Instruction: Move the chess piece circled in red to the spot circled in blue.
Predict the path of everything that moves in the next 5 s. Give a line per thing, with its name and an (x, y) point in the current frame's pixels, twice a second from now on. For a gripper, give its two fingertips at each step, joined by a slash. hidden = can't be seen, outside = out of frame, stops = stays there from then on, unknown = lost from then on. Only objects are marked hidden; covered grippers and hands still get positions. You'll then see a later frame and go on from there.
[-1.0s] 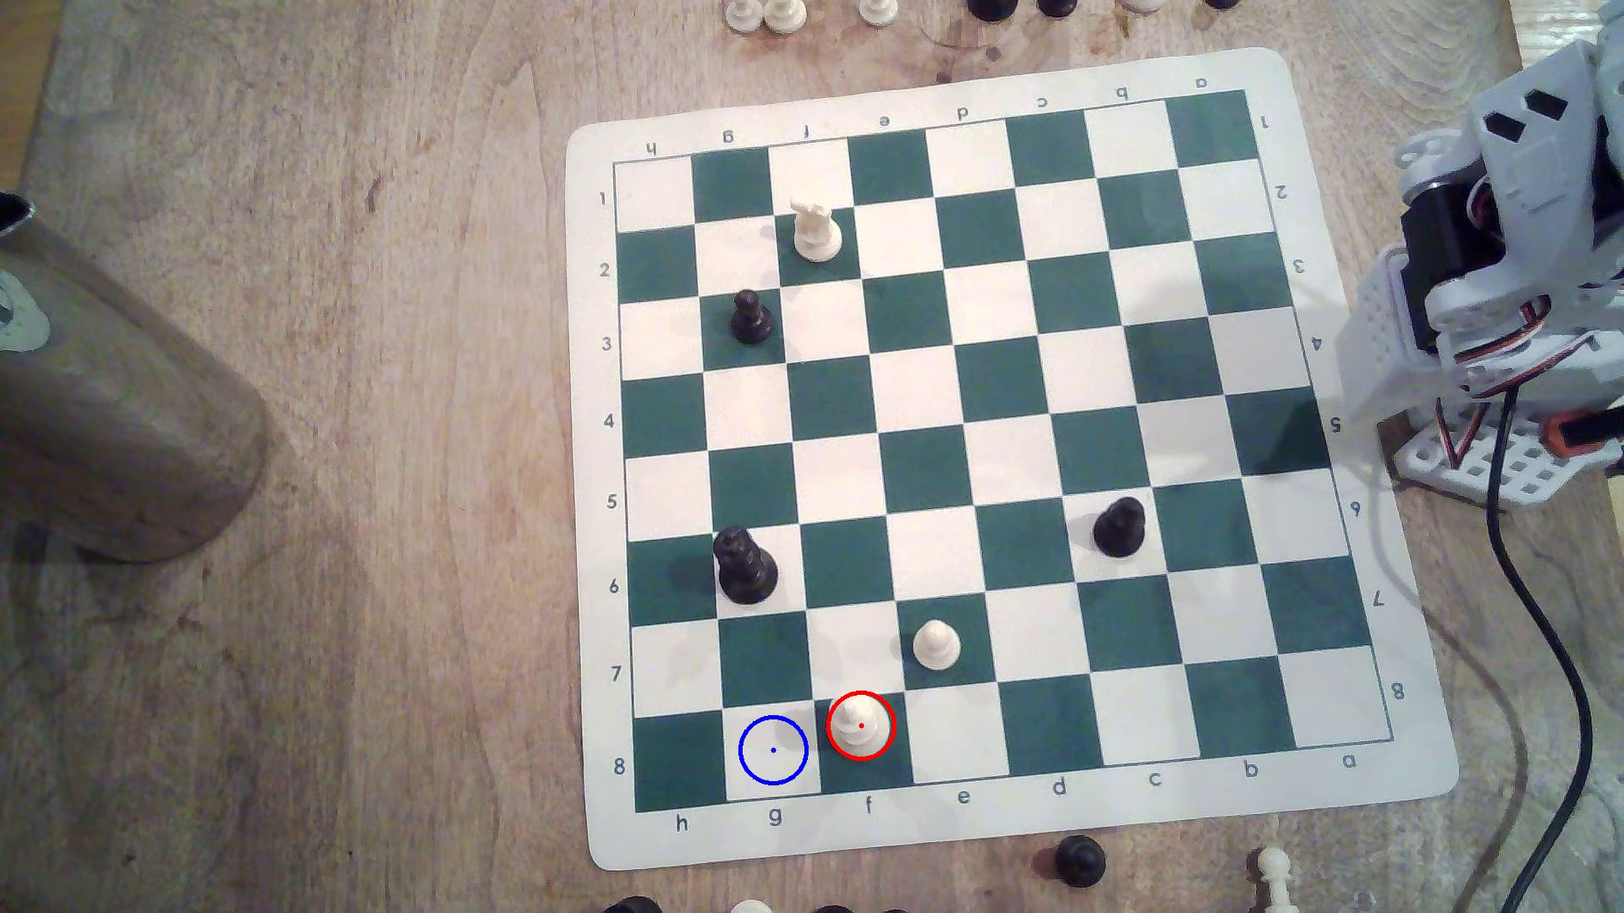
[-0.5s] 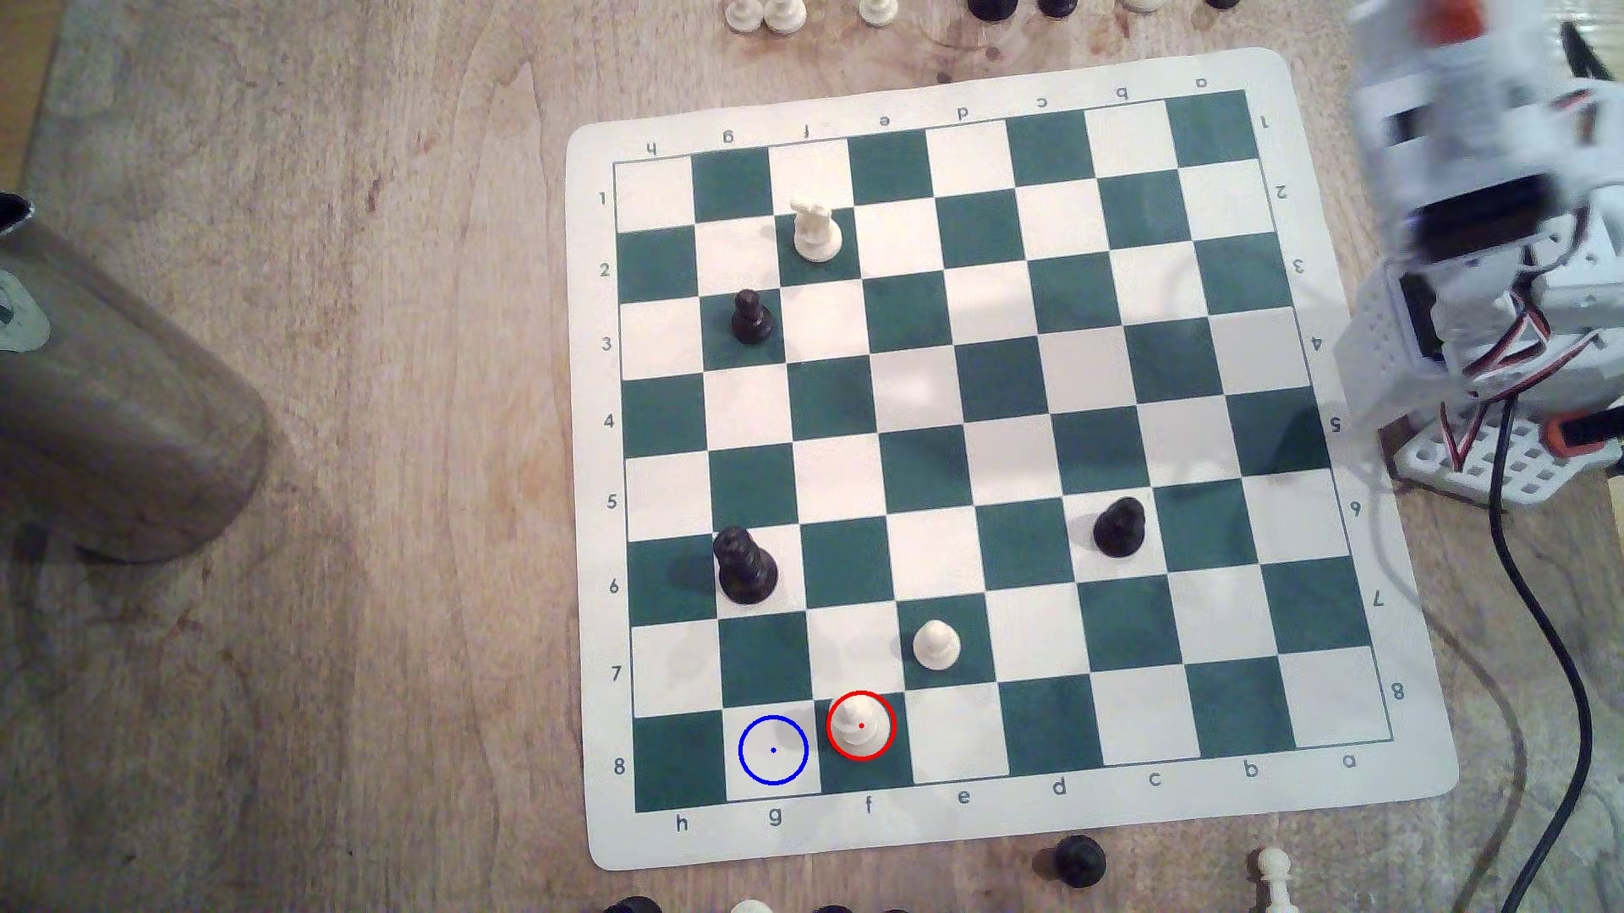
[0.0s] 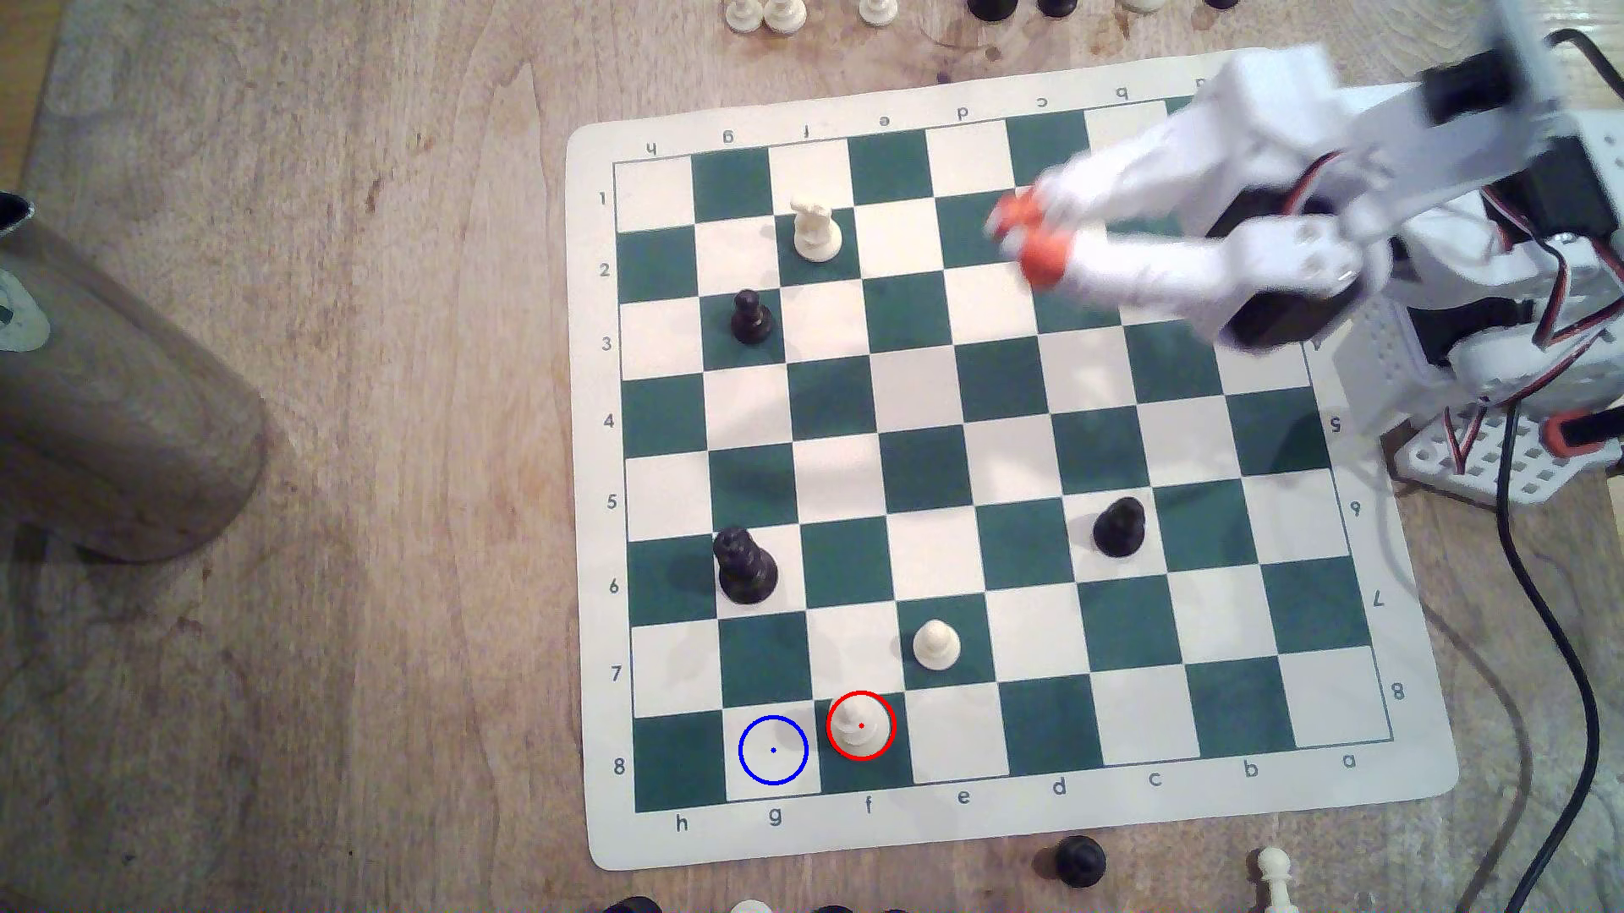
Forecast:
white chess piece: (860, 725) (860, 725) (860, 725) (860, 725) (860, 725) (860, 725) (860, 725) (860, 725) (862, 723) (820, 747) (774, 747)
gripper: (975, 263)/(976, 263) (970, 433)/(1002, 503) (966, 551)/(998, 605) (915, 628)/(943, 676) (857, 654)/(883, 700) (855, 687)/(881, 733) (831, 717)/(855, 759) (834, 714)/(853, 749) (837, 712)/(849, 733) (792, 763)/(805, 787) (757, 741)/(768, 763)

